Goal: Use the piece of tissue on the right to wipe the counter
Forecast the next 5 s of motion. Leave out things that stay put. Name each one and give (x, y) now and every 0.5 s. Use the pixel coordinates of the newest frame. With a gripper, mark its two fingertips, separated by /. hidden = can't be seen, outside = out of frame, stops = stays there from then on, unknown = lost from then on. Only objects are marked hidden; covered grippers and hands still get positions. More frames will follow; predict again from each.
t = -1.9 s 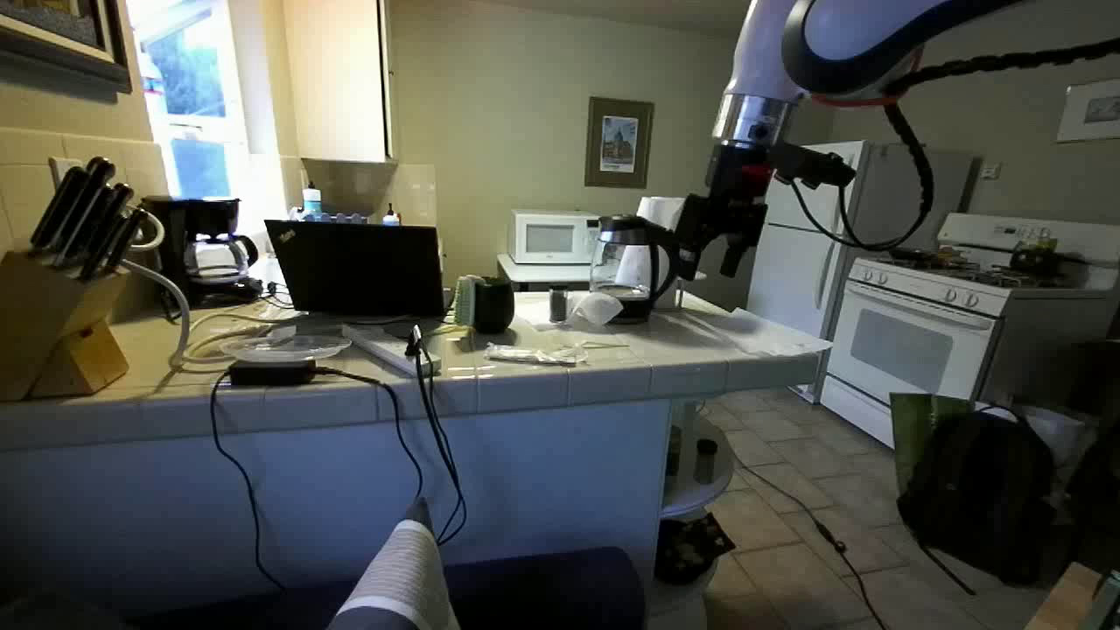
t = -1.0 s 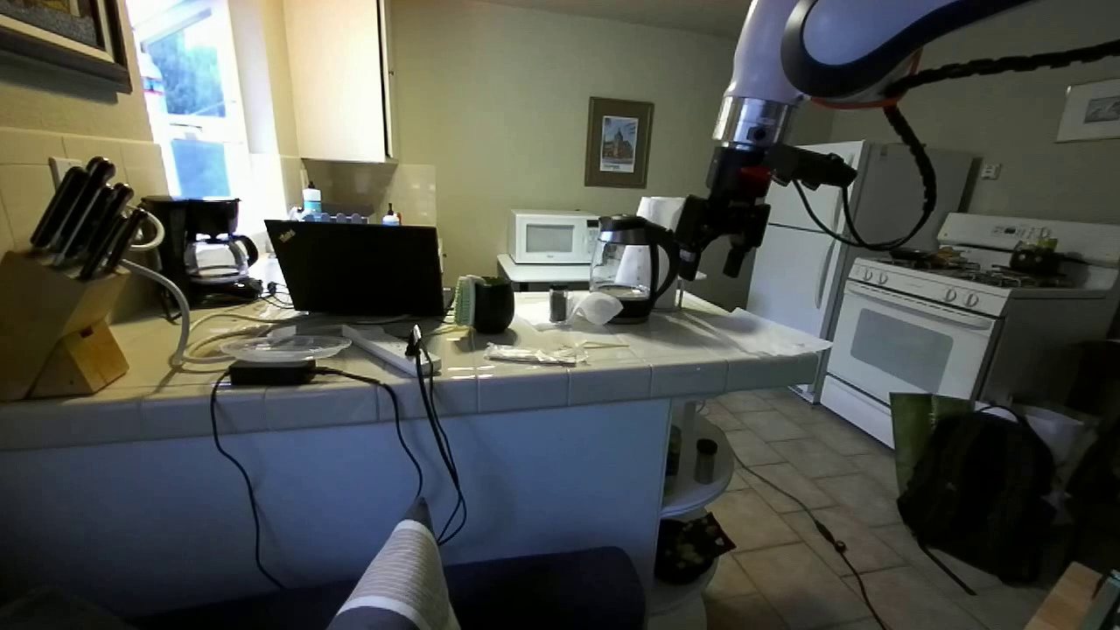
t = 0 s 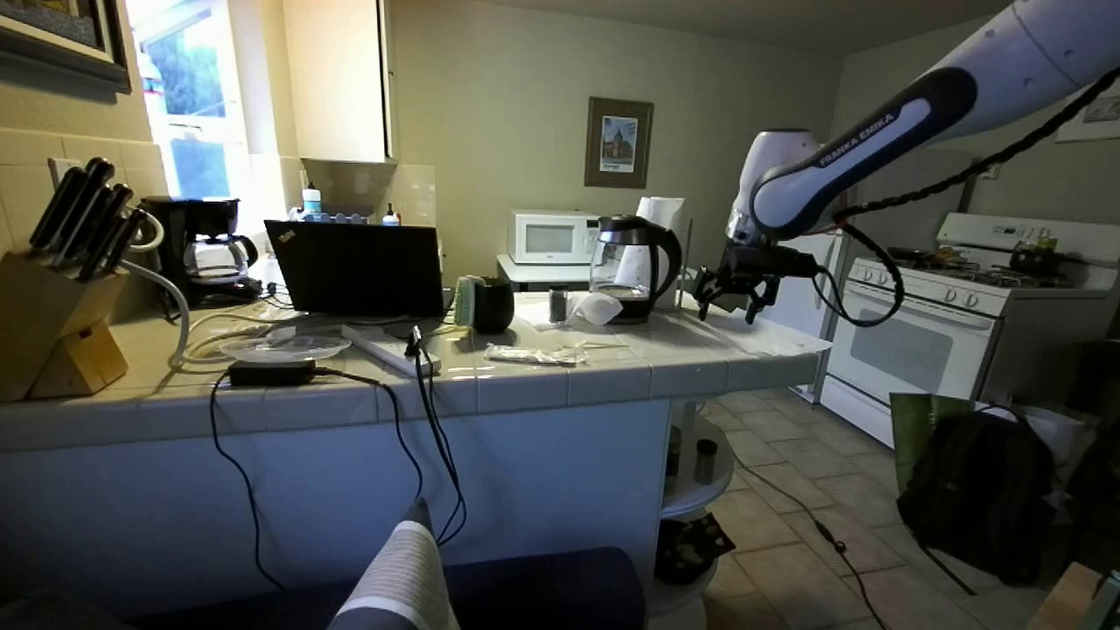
white paper tissue: (751, 331) (751, 331) (751, 331) (751, 331) (755, 330) (753, 332) (749, 333) (738, 324) (732, 324) (722, 329) (735, 334)
gripper: (748, 321)/(704, 319) (733, 333)/(693, 331) (734, 329)/(694, 328) (754, 319)/(715, 320) (763, 327)/(725, 330) (750, 337)/(728, 339) (733, 339)/(729, 339) (716, 320)/(716, 320) (715, 328)/(715, 328) (721, 327)/(708, 329) (733, 328)/(701, 333)

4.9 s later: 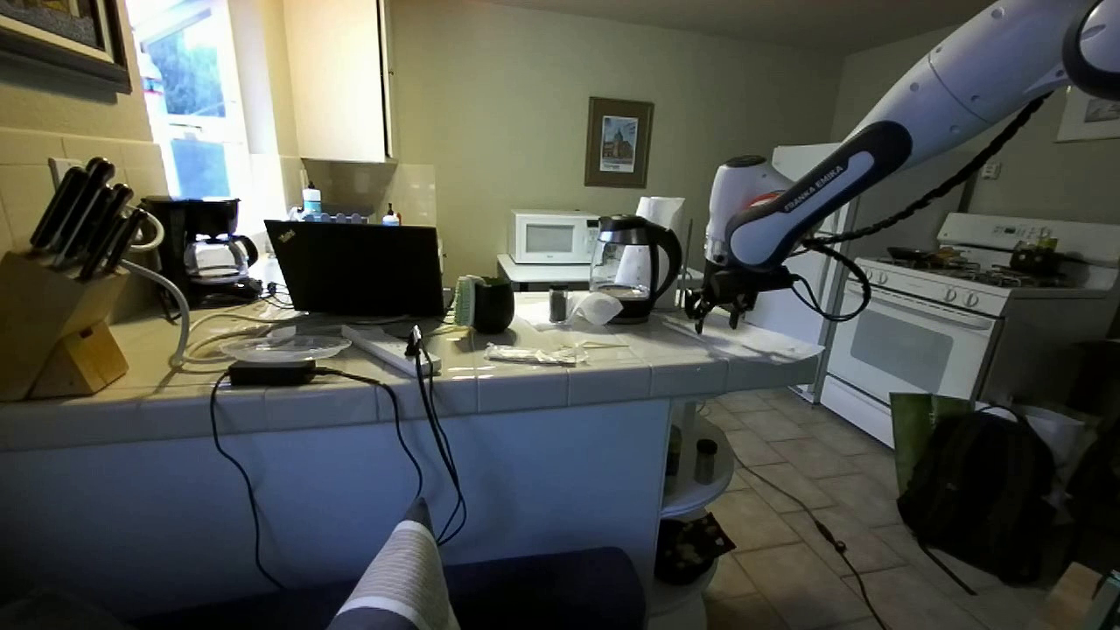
white paper tissue: (735, 334) (737, 336) (738, 336) (740, 336) (737, 334) (740, 336) (742, 336) (742, 336) (741, 335) (722, 328) (712, 329)
gripper: (731, 327)/(700, 332) (737, 339)/(709, 344) (734, 340)/(712, 343) (737, 345)/(711, 347) (734, 347)/(720, 348) (737, 343)/(715, 344) (738, 344)/(717, 346) (738, 347)/(719, 348) (727, 346)/(726, 347) (713, 339)/(713, 339) (672, 329)/(672, 329)

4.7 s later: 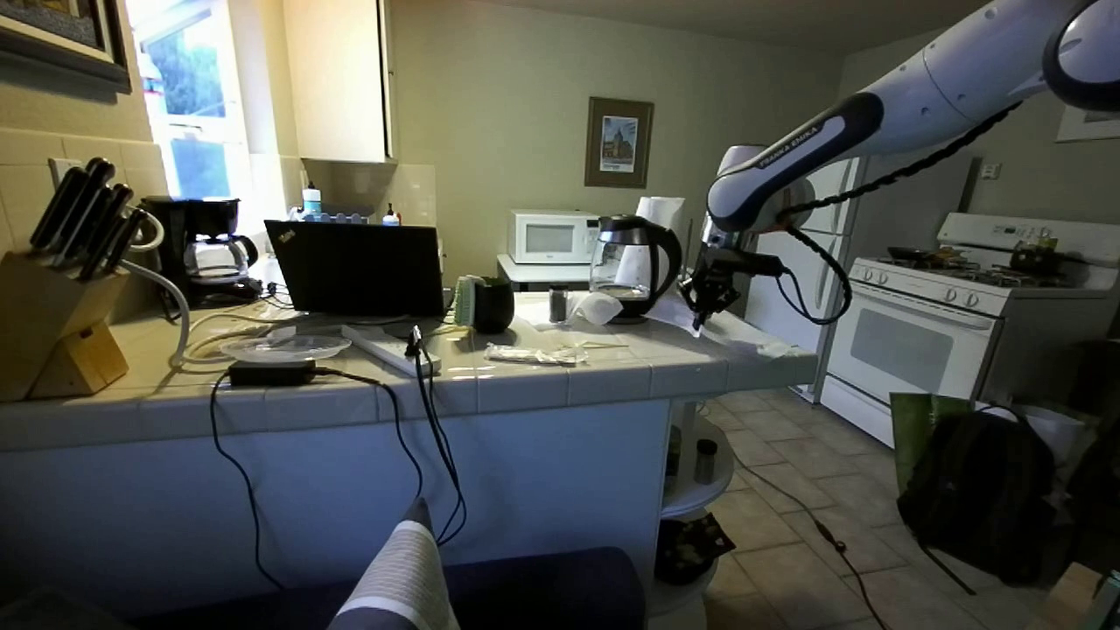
white paper tissue: (714, 326) (711, 330) (709, 335) (712, 335) (726, 326) (726, 325) (726, 324) (737, 320) (719, 322) (723, 328) (723, 333)
gripper: (699, 330)/(699, 330) (664, 337)/(664, 337) (674, 352)/(674, 351) (703, 344)/(702, 344) (711, 332)/(711, 332) (699, 327)/(698, 327) (714, 331)/(713, 331) (725, 325)/(724, 325) (705, 327)/(704, 327) (709, 333)/(709, 333) (718, 348)/(718, 348)

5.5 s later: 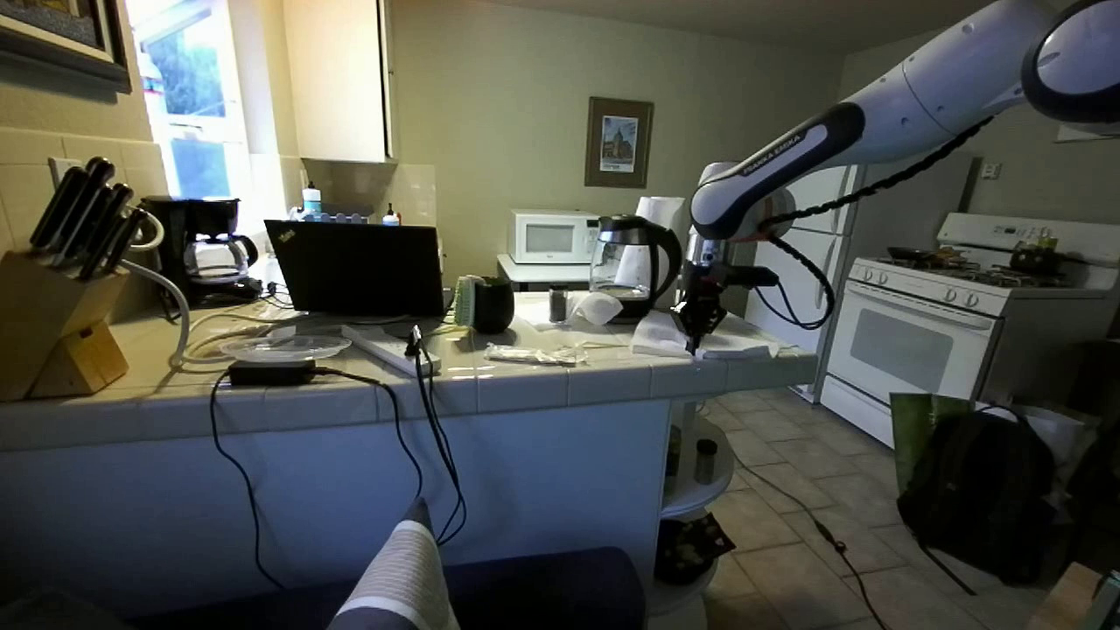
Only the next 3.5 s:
white paper tissue: (700, 340) (666, 340) (648, 337) (631, 334) (614, 331) (640, 342) (667, 354) (670, 355)
gripper: (693, 355)/(693, 355) (656, 351)/(656, 351) (640, 331)/(639, 331) (600, 314)/(600, 314) (577, 328)/(567, 326) (633, 300)/(604, 298) (711, 292)/(675, 292) (772, 304)/(734, 307)

